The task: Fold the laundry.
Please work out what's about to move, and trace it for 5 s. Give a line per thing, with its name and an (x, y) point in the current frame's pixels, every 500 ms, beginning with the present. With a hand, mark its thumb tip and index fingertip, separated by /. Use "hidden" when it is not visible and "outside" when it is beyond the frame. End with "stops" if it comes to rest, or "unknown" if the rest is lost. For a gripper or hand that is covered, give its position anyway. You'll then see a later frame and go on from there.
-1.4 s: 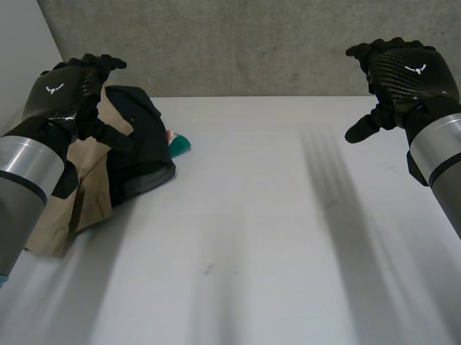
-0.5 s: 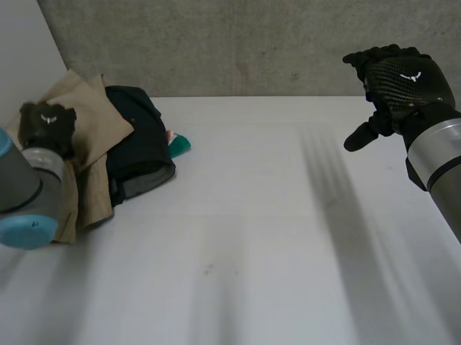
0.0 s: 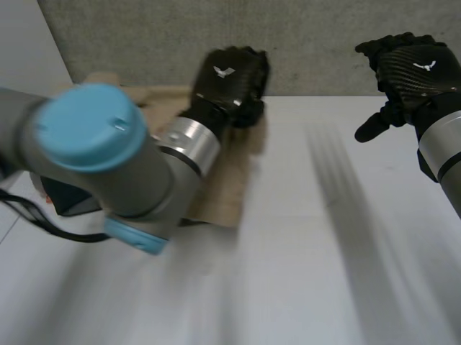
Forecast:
tan shorts: (187, 149) (196, 158) (204, 167) (212, 176) (242, 178) (249, 180) (249, 177) (272, 185) (289, 195) (292, 198) (289, 176)
left robot hand: (256, 115)/(265, 72) (215, 143)/(228, 103) (174, 172)/(191, 134) (133, 200)/(154, 165) (178, 209)/(202, 155) (176, 245)/(214, 193) (189, 232)/(214, 202) (308, 231)/(328, 201) (239, 203)/(272, 145) (177, 214)/(208, 173) (180, 180)/(199, 147)
right robot hand: (359, 137)/(357, 49) (332, 170)/(326, 100) (306, 203)/(295, 150) (279, 236)/(264, 201) (388, 146)/(380, 115) (345, 218)/(331, 166) (344, 210)/(332, 173) (356, 147)/(349, 102) (387, 197)/(370, 139) (346, 271)/(330, 216) (358, 211)/(341, 168)

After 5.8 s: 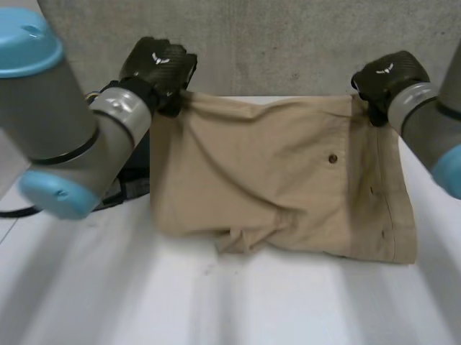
tan shorts: (281, 176) (275, 57) (269, 173) (283, 240) (287, 201) (287, 190) (286, 190) (284, 192) (279, 201) (276, 206) (276, 206)
left robot hand: (180, 106)/(192, 75) outside (206, 225)/(222, 193) (211, 288)/(228, 263) (222, 164)/(246, 120) (219, 159)/(245, 102) (205, 165)/(230, 100) (201, 167)/(223, 98) (229, 209)/(252, 149) (242, 214)/(264, 156) (265, 208)/(320, 136)
right robot hand: (372, 115)/(357, 88) outside (354, 192)/(339, 166) (389, 263)/(369, 241) (371, 182)/(361, 143) (370, 204)/(359, 165) (324, 220)/(308, 192) (261, 204)/(243, 179) (296, 220)/(275, 178) (328, 221)/(309, 165) (320, 244)/(312, 184)

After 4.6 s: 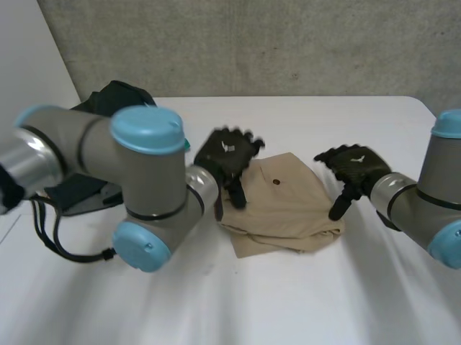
tan shorts: (276, 206) (276, 206) (268, 200) (388, 152) (418, 145) stops
dark navy shorts: (107, 149) (107, 149) (107, 149) (107, 149) (107, 149) (107, 149) (121, 147) (258, 162) (256, 194) (250, 216) (263, 198)
left robot hand: (240, 205)/(261, 144) (272, 208)/(335, 134) (269, 210)/(332, 137) (278, 199)/(343, 122) (282, 193)/(346, 113) (176, 150)/(208, 88) (122, 120)/(134, 81) (265, 126)/(279, 92) (215, 146)/(233, 68) (184, 214)/(202, 188) (190, 199)/(207, 148)
right robot hand: (333, 217)/(316, 158) (316, 250)/(310, 190) (310, 205)/(309, 175) (422, 158)/(430, 137) outside (357, 190)/(324, 132) (368, 210)/(334, 150) (380, 193)/(362, 121) (370, 222)/(349, 151) (328, 253)/(315, 212) (338, 184)/(322, 127)

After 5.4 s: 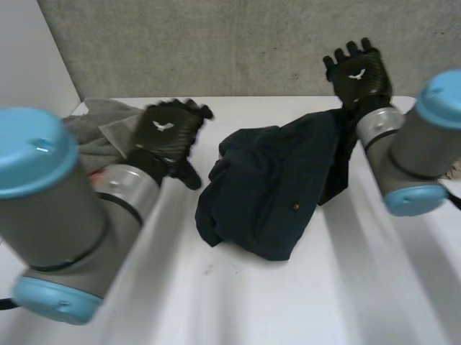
dark navy shorts: (274, 183) (277, 190) (280, 196) (280, 203) (263, 210) (258, 189) (264, 195) (263, 180) (261, 158) (259, 137) (252, 167)
left robot hand: (196, 186)/(211, 115) (196, 178)/(211, 123) (196, 170)/(210, 131) (193, 162)/(206, 137) (178, 153)/(188, 129) (173, 173)/(186, 145) (190, 199)/(204, 169) outside outside outside (173, 144)/(192, 76)
right robot hand: (346, 128)/(327, 60) (341, 159)/(322, 103) (335, 191)/(317, 145) (330, 225)/(310, 184) (321, 274)/(295, 207) (322, 158)/(305, 119) (346, 164)/(331, 104) outside outside outside (337, 155)/(312, 111)

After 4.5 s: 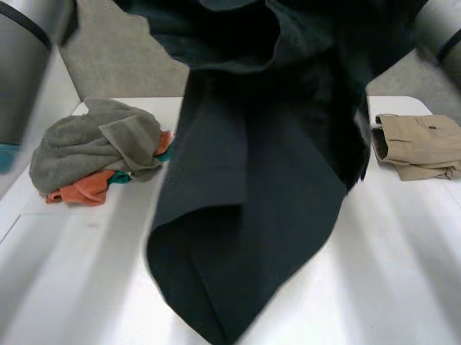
dark navy shorts: (259, 137) (252, 167) (249, 183) (250, 188) (250, 193) (251, 194) (249, 193) (270, 156) (279, 101) (259, 29) (257, 175)
left robot hand: outside (173, 144)/(192, 76) (176, 156)/(195, 96) (182, 177)/(200, 128) (188, 197)/(206, 160) (203, 262)/(220, 203) (189, 262)/(200, 222) (151, 155)/(164, 123) (126, 78)/(142, 49) outside (181, 214)/(192, 187)
right robot hand: outside (337, 155)/(312, 111) (343, 163)/(317, 117) (352, 178)/(326, 127) (362, 193)/(335, 137) (360, 234)/(336, 168) (349, 222)/(335, 180) (381, 132)/(372, 100) (407, 69)/(400, 40) outside (342, 187)/(328, 162)

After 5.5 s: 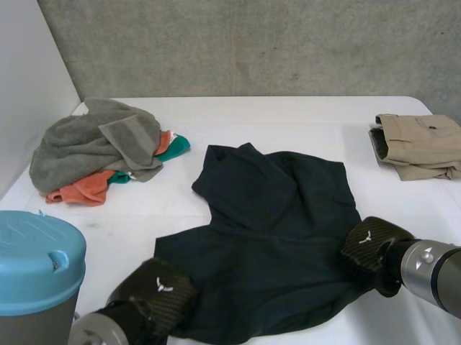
dark navy shorts: (259, 248) (259, 237) (259, 226) (268, 164) (267, 85) (259, 34) (245, 171) (259, 197) (269, 205) (272, 187) (272, 187)
left robot hand: (180, 325)/(196, 297) (181, 267)/(194, 240) (181, 210)/(193, 183) (143, 151)/(158, 121) outside outside (164, 236)/(179, 208) (180, 190)/(193, 162) (193, 156)/(206, 118) (203, 140)/(218, 78) (203, 158)/(218, 104)
right robot hand: (364, 279)/(342, 255) (366, 296)/(341, 253) (368, 314)/(341, 252) (424, 143)/(408, 116) outside outside (324, 200)/(310, 178) (348, 203)/(333, 181) (360, 194)/(344, 168) (356, 168)/(337, 129) (351, 226)/(339, 187)

